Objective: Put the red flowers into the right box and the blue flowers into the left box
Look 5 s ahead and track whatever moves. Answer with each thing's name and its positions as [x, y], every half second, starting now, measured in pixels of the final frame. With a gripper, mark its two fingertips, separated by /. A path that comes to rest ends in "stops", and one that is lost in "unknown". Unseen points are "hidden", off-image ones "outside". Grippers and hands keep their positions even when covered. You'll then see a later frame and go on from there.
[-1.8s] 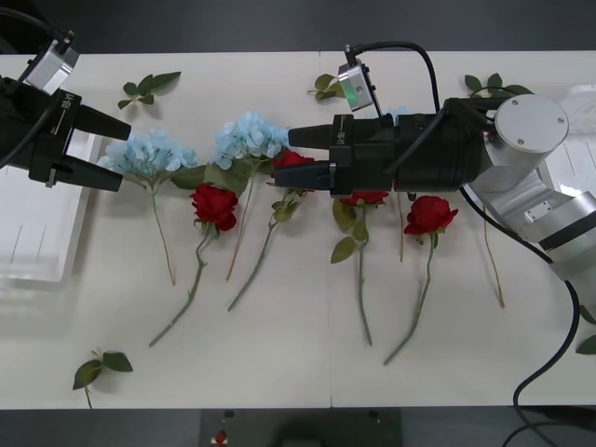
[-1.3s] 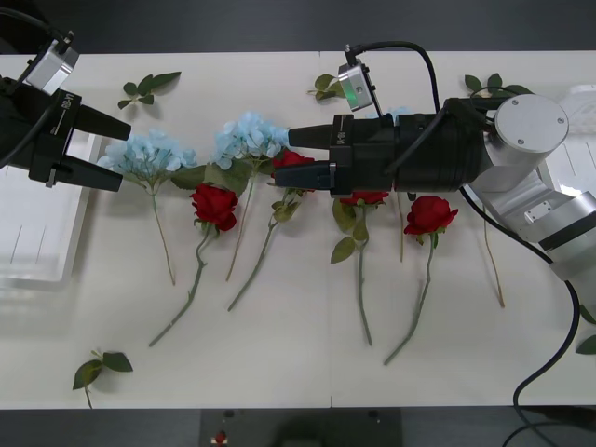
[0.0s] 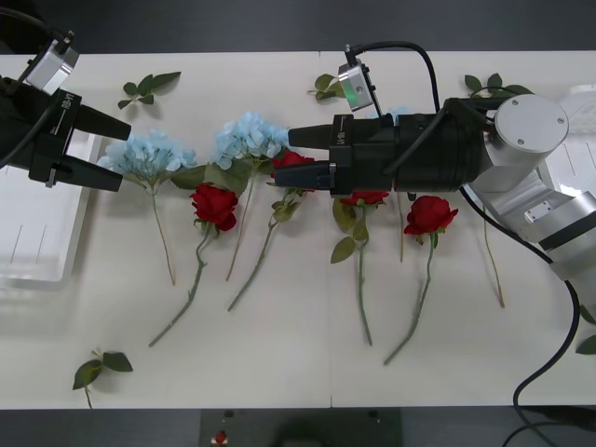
left gripper: [129, 132]/[120, 183] [129, 132]/[120, 183] [129, 132]/[120, 183] [127, 153]/[130, 188] [125, 173]/[139, 193] [123, 194]/[149, 198] [130, 204]/[158, 209] [136, 215]/[166, 219] [143, 224]/[172, 227] [151, 224]/[168, 226] [156, 217]/[165, 218]
right gripper: [289, 138]/[275, 177] [289, 138]/[275, 177] [301, 166]/[284, 200] [365, 172]/[346, 196] [429, 178]/[408, 193] [494, 184]/[470, 189] [490, 188]/[463, 192] [486, 192]/[456, 195] [483, 196]/[453, 197] [485, 196]/[467, 197] [485, 194]/[477, 195]

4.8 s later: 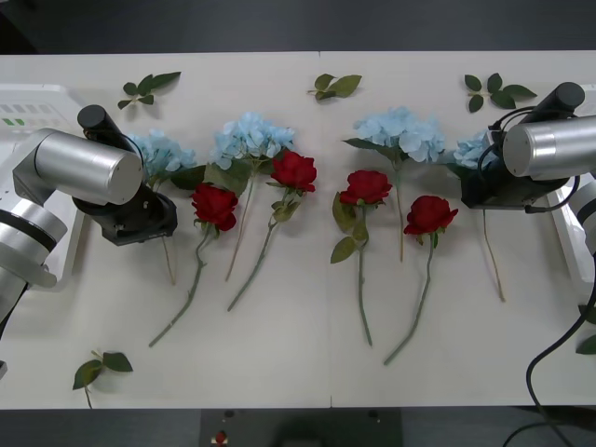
blue hydrangea: [155, 179] [162, 157] [123, 105] [38, 102] [22, 123] [17, 146] [13, 168] stops
blue hydrangea: [484, 180] [481, 172] [497, 120] [436, 62] [369, 58] [303, 63] [241, 67] [224, 63] [217, 60] stops
left gripper: [156, 224]/[166, 225] [156, 202]/[164, 203] [111, 160]/[118, 161] [17, 158]/[24, 159] [4, 168]/[11, 169] [4, 179]/[12, 181] [3, 189]/[15, 190] [16, 172]/[44, 167] [78, 154]/[82, 140] [167, 154]/[138, 168] [209, 149]/[177, 167]
right gripper: [486, 197]/[477, 197] [484, 190]/[476, 191] [487, 145]/[482, 144] [417, 99]/[412, 96] [349, 100]/[345, 96] [284, 107]/[280, 104] [221, 114]/[217, 111] [202, 110]/[198, 106] [190, 107]/[186, 103] stops

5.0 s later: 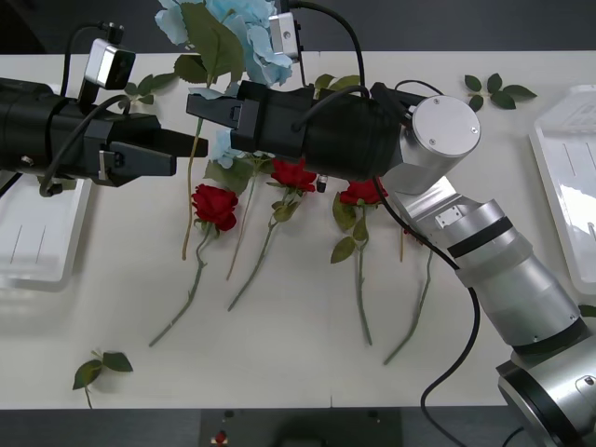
blue hydrangea: [217, 60] [217, 60] [217, 61] [210, 59] [175, 57] [70, 51] [18, 68] [2, 101] [3, 117] [3, 134] [4, 144]
left gripper: [208, 148]/[175, 166] [216, 166]/[198, 180] [213, 176]/[207, 181] [203, 174]/[199, 177] [163, 163]/[160, 165] [55, 144]/[56, 145] outside outside outside outside [29, 188]/[44, 192]
right gripper: [190, 107]/[186, 103] [190, 107]/[186, 103] [193, 107]/[186, 104] [202, 107]/[185, 102] [227, 118]/[202, 112] [303, 177]/[279, 178] [376, 218]/[353, 221] [447, 247]/[426, 247] [441, 255]/[417, 255] [436, 264]/[408, 264] [430, 268]/[404, 268]

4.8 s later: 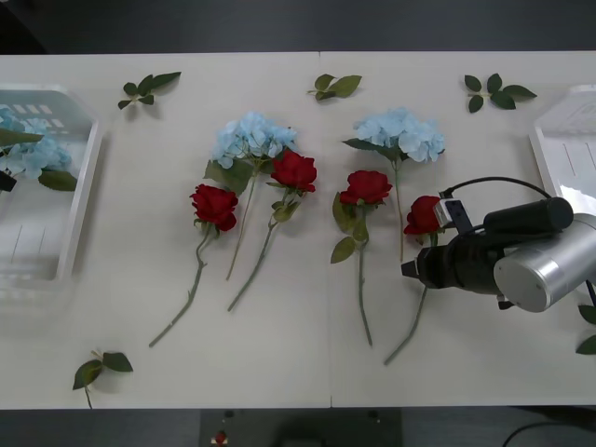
red rose: [426, 251] [419, 252] [412, 253] [448, 215] [528, 164] hidden hidden hidden hidden hidden hidden
red rose: [204, 238] [204, 238] [204, 238] [204, 238] [204, 238] [204, 238] [204, 238] [204, 238] [197, 239] [206, 218] [230, 176]
left gripper: [0, 181]/[14, 184] [73, 198]/[90, 203] [146, 215]/[166, 221] [180, 238]/[201, 242] [190, 248]/[213, 254] [192, 250]/[217, 256] [195, 250]/[222, 257] [199, 250]/[218, 256] [201, 249]/[210, 252] [206, 233]/[212, 236] [232, 200]/[238, 201]
right gripper: [432, 269]/[402, 269] [427, 267]/[407, 267] [422, 264]/[411, 264] [456, 229]/[448, 229] [542, 181]/[535, 180] outside outside outside [594, 184]/[590, 181] [533, 167]/[512, 164] [478, 166]/[453, 162]

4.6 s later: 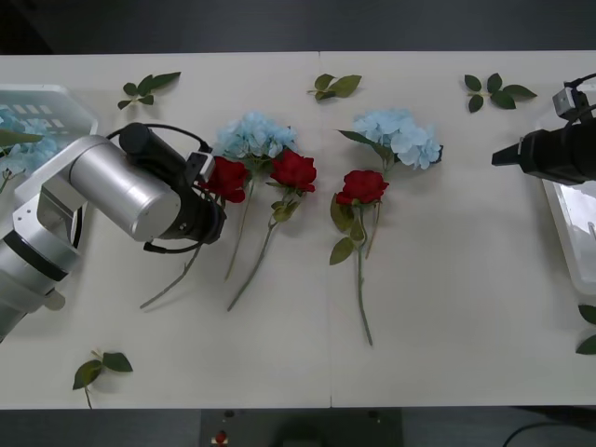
red rose: [209, 212] [235, 167] [262, 122] [296, 82] [308, 65] stops
left gripper: [207, 229]/[213, 232] [238, 193]/[244, 194] [269, 157]/[274, 155] [306, 122]/[310, 118] [319, 101]/[323, 97] stops
right gripper: [518, 163]/[493, 159] [468, 166]/[443, 163] [419, 169]/[394, 167] [394, 161]/[370, 158] [432, 143]/[409, 139] [433, 164]/[416, 166] [391, 178]/[390, 199] [344, 186]/[346, 221] [291, 188]/[283, 225] [259, 194]/[252, 216] [254, 195]/[251, 199]

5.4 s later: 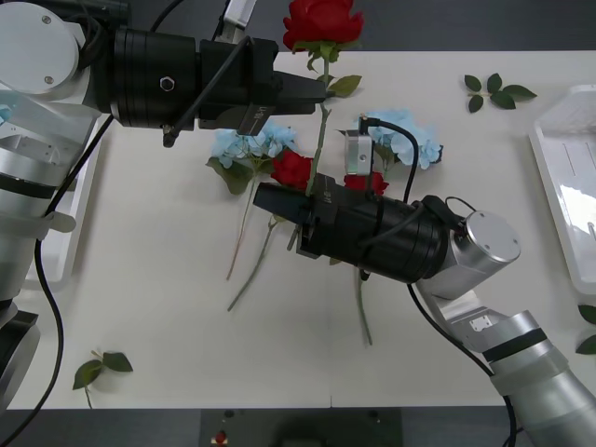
red rose: [320, 65] [328, 60] [410, 68] [492, 76] [576, 65] hidden hidden hidden hidden [583, 171] hidden
left gripper: [315, 105]/[327, 91] [304, 115]/[339, 76] [272, 122]/[304, 86] [240, 129]/[270, 95] [192, 149]/[218, 138] [193, 176]/[219, 177] [207, 193]/[233, 197] [217, 194]/[243, 199] [226, 196]/[252, 201] [233, 202]/[260, 207] [238, 207]/[262, 212]
right gripper: [258, 192]/[254, 196] [264, 186]/[260, 190] [362, 176]/[358, 178] [460, 166]/[456, 166] outside outside outside outside outside outside [542, 195]/[519, 194]

